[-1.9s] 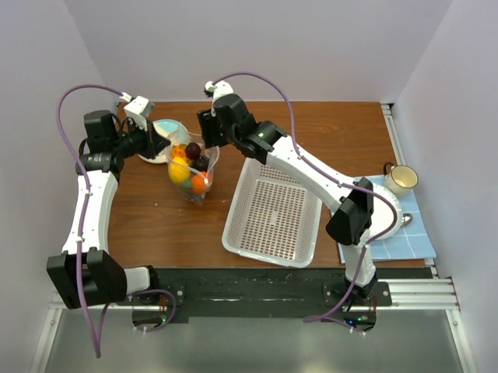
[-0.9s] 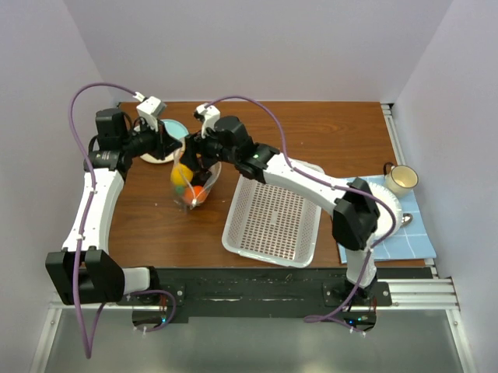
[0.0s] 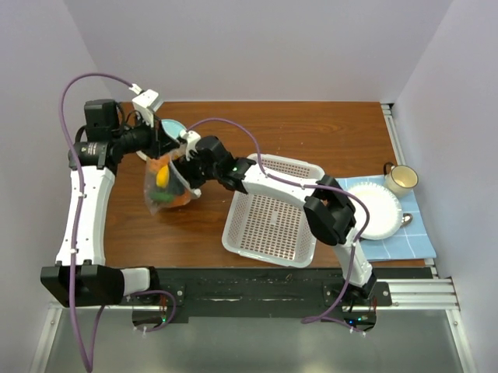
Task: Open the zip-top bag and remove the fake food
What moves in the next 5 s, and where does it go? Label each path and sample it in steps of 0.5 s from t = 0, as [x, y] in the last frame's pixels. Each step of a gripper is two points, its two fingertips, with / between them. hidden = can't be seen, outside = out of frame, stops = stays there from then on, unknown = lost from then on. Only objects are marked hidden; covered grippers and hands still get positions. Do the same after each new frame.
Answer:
clear zip-top bag: [170, 182] [177, 193] [178, 194] [178, 194] [179, 193] [179, 193] [187, 194] [197, 190] [205, 188] [221, 183] [229, 183]
yellow toy lemon: [165, 176] [179, 194] [178, 196] [183, 195] [189, 193] [189, 193] [202, 191] [217, 183] [223, 179] [235, 176] [231, 182]
toy orange: [178, 196] [182, 211] [184, 214] [182, 213] [182, 211] [182, 211] [186, 210] [197, 207] [207, 207] [221, 204] [226, 204]
green toy cucumber: [162, 197] [168, 208] [171, 209] [171, 206] [172, 203] [174, 201] [176, 201] [186, 200] [195, 201] [211, 196] [221, 194]
toy pineapple: [159, 167] [166, 179] [171, 177] [174, 176] [177, 174] [178, 173] [182, 174] [192, 179] [197, 180] [218, 173] [229, 172]
dark purple toy fruit: hidden hidden hidden hidden hidden hidden [198, 182] [206, 183] [213, 186] hidden hidden
white perforated basket: [273, 211] [273, 211] [273, 211] [273, 211] [273, 211] [273, 211] [273, 211] [271, 210] [267, 208] [280, 213] [289, 216]
robot's left gripper: [179, 143]/[179, 143] [143, 138]/[157, 143] [161, 176]/[166, 178] [163, 173]/[168, 175] [168, 171]/[172, 173] [170, 170]/[174, 172] [171, 170]/[175, 172] [171, 179]/[174, 181] [179, 179]/[183, 181] [192, 185]/[195, 188] [190, 188]/[193, 190]
robot's right gripper: [167, 191]/[185, 179] [177, 209]/[196, 197] [184, 206]/[195, 199] [189, 200]/[206, 186] [185, 201]/[203, 185] [181, 198]/[197, 184] [199, 202]/[210, 192] [227, 178]/[239, 170] [220, 182]/[232, 176] [227, 177]/[240, 171] [233, 185]/[252, 176]

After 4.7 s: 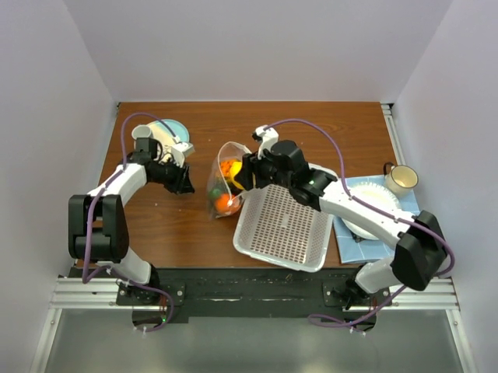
clear zip-top bag: [228, 180] [227, 183] [220, 189] [214, 196] [208, 201] [202, 197] [202, 186] [205, 187] [210, 194] [201, 192] [189, 189]
yellow toy lemon: [240, 175] [227, 183] [225, 190] [225, 197] [223, 204] [224, 205] [246, 200] [285, 205] [311, 212] [311, 216] [307, 218]
toy orange: [226, 203] [223, 203] [216, 204] [208, 206] [199, 207] [193, 206] [196, 202] [196, 203] [198, 204] [192, 204] [184, 203]
green toy cucumber: [217, 194] [217, 195] [210, 196] [204, 196] [196, 197] [189, 195] [189, 192] [190, 193] [193, 195] [186, 196] [176, 197]
toy pineapple: [227, 170] [224, 171] [219, 173] [217, 176] [215, 178] hidden [206, 173] [208, 175] [213, 175] [201, 173] [183, 171]
dark purple toy fruit: hidden hidden hidden hidden hidden hidden hidden [216, 193] [222, 197] [213, 194] [201, 189]
robot's left gripper: [191, 188]/[194, 190] [190, 187]/[193, 189] [196, 166]/[199, 168] [209, 169]/[211, 171] [209, 171]/[211, 174] [195, 180]/[196, 181] [192, 178]/[192, 179] [192, 174]/[192, 174] [175, 168]/[183, 172] [191, 177]/[191, 177] [156, 183]/[156, 183]
robot's right gripper: [236, 177]/[250, 171] [231, 187]/[250, 177] [219, 191]/[237, 178] [216, 196]/[234, 181] [207, 209]/[224, 194] [205, 204]/[217, 194] [221, 192]/[235, 182] [245, 177]/[267, 167] [229, 183]/[237, 178] [235, 192]/[242, 188] [229, 201]/[235, 197]

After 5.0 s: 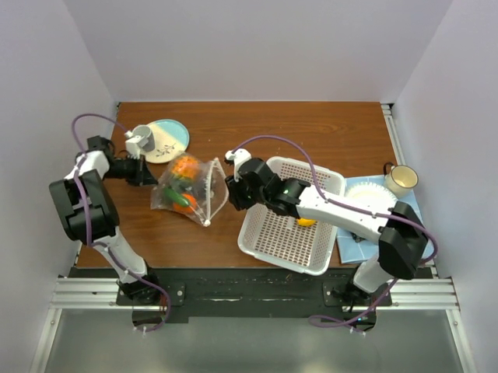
clear zip-top bag: [189, 189] [180, 188] [180, 191] [189, 199] [189, 196] [192, 193] [199, 198] [204, 201] stops
toy orange: [184, 203] [181, 203] [180, 204] [190, 208] [195, 208] [204, 209] [220, 219] [215, 218] [216, 216] [214, 218] [212, 219]
green toy cucumber: [177, 197] [172, 197] [171, 197] [176, 201] [179, 204] [186, 209] [199, 218] [199, 220] [199, 221] [196, 222] [200, 217]
toy pineapple: [184, 171] [174, 172] [176, 173] [189, 178] [193, 175] [198, 173] [198, 174] [200, 179] [199, 178] [202, 176] [204, 175]
dark purple toy fruit: [202, 189] [195, 187] [191, 187] hidden hidden hidden hidden hidden hidden hidden hidden
robot's left gripper: [159, 182]/[159, 182] [151, 188]/[151, 188] [149, 183]/[149, 183] [181, 181]/[181, 181] [179, 186]/[179, 186] [183, 191]/[183, 191] [181, 194]/[181, 194] [175, 198]/[175, 198] stops
robot's right gripper: [230, 200]/[236, 196] [213, 200]/[220, 195] [201, 194]/[210, 186] [183, 204]/[200, 188] [183, 201]/[202, 186] [186, 195]/[207, 181] [208, 199]/[209, 198] [211, 204]/[211, 204] [206, 223]/[223, 205] [198, 220]/[214, 203] [208, 221]/[219, 211]

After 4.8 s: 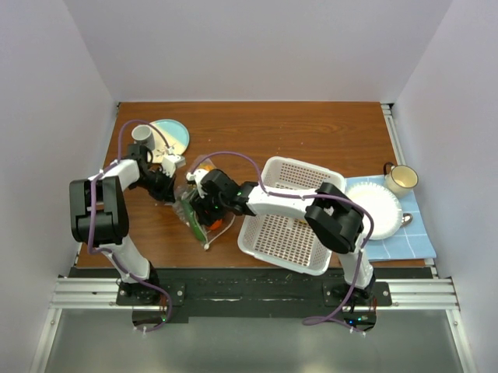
clear zip-top bag: [202, 204] [207, 196] [210, 201] [221, 197] [223, 197] [223, 197] [223, 197] [223, 194] [196, 180] [178, 204] [173, 206]
yellow toy lemon: [305, 215] [305, 215] hidden hidden [314, 221] [314, 223] stops
toy orange: [212, 219] hidden hidden hidden hidden [296, 214] [296, 224] [301, 232] stops
green toy cucumber: [195, 222] [210, 209] [215, 214] [227, 207] [230, 206] [230, 206] [230, 206] [230, 204] [201, 191] [208, 207] [199, 215]
toy pineapple: [204, 173] [205, 177] [206, 187] [212, 184] [214, 183] [214, 183] [214, 183] [215, 183] [183, 172] [169, 196] [167, 194]
dark purple toy fruit: hidden hidden hidden [233, 186] [234, 185] [234, 185] [234, 185] [236, 185] [204, 171] [189, 192] [187, 194]
white perforated basket: [291, 216] [291, 216] [293, 217] [301, 221] stops
robot's left gripper: [175, 200]/[175, 200] [176, 203]/[176, 203] [169, 195]/[178, 200] [174, 195]/[176, 196] [182, 198]/[184, 200] [189, 200]/[194, 205] [193, 205]/[203, 210] [201, 200]/[201, 200] [170, 182]/[170, 182] [149, 213]/[149, 213] [146, 209]/[146, 209]
robot's right gripper: [202, 221]/[212, 211] [215, 201]/[227, 190] [230, 206]/[242, 196] [248, 191]/[263, 183] [263, 195]/[288, 186] [262, 193]/[289, 183] [259, 191]/[286, 180] [257, 189]/[284, 178] [240, 193]/[264, 182] [225, 182]/[246, 171] [214, 202]/[230, 186]

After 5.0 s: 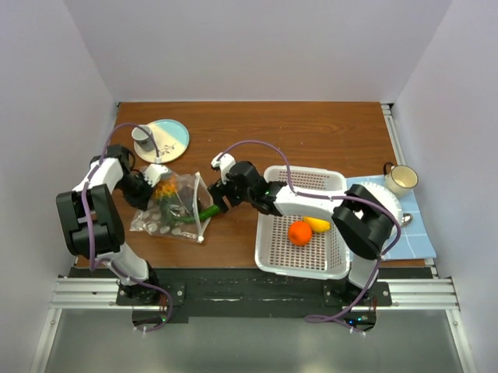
clear zip-top bag: [173, 206] [173, 204] [174, 204] [174, 204] [174, 204] [177, 180] [189, 183] [191, 191] [182, 196] [176, 194] [178, 193]
green toy cucumber: [199, 215] [195, 214] [195, 215] [196, 215] [204, 215] [217, 191] hidden [293, 217] stops
toy pineapple: [167, 194] [176, 186] [176, 186] [177, 186] [177, 186] [185, 169] [192, 175] [193, 181] [187, 185] [181, 181] [178, 176]
dark purple toy fruit: [187, 194] [194, 193] [194, 192] [195, 192] [195, 192] [202, 181] [218, 191] [224, 192] [216, 194] [206, 194] [202, 192]
robot's left gripper: [146, 209]/[146, 209] [152, 197]/[152, 197] [153, 197]/[153, 197] [154, 200]/[154, 200] [154, 200]/[154, 200] [154, 169]/[154, 169] [165, 173]/[165, 173] [170, 181]/[170, 181] [155, 205]/[155, 205] [151, 195]/[151, 195] [154, 198]/[154, 198]
robot's right gripper: [215, 202]/[231, 186] [202, 216]/[214, 199] [204, 224]/[214, 210] [208, 221]/[217, 207] [216, 220]/[218, 216] [228, 200]/[231, 197] [278, 199]/[283, 197] [262, 200]/[288, 189] [226, 196]/[244, 181] [210, 202]/[226, 187] [198, 202]/[213, 187]

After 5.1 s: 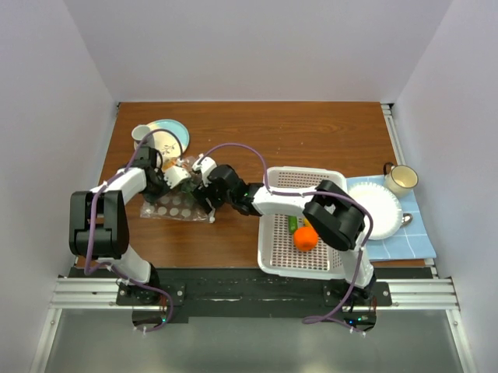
clear zip-top bag: [178, 194] [180, 192] [182, 194] [184, 195] [186, 194] [189, 194] [190, 194] [187, 195] [186, 195] [185, 192] [181, 186]
robot's left gripper: [154, 199]/[154, 199] [154, 199]/[154, 199] [159, 199]/[159, 199] [162, 198]/[162, 198] [162, 199]/[162, 199] [162, 199]/[162, 199] [164, 200]/[164, 200] [164, 199]/[164, 199] [165, 199]/[165, 199] [165, 200]/[165, 200] [162, 193]/[162, 193]
robot's right gripper: [199, 202]/[214, 188] [216, 189]/[232, 176] [208, 198]/[223, 184] [205, 207]/[220, 193] [221, 198]/[233, 188] [263, 185]/[283, 178] [230, 184]/[247, 173] [217, 200]/[235, 185] [197, 202]/[215, 185] [197, 198]/[216, 182] [196, 193]/[212, 179]

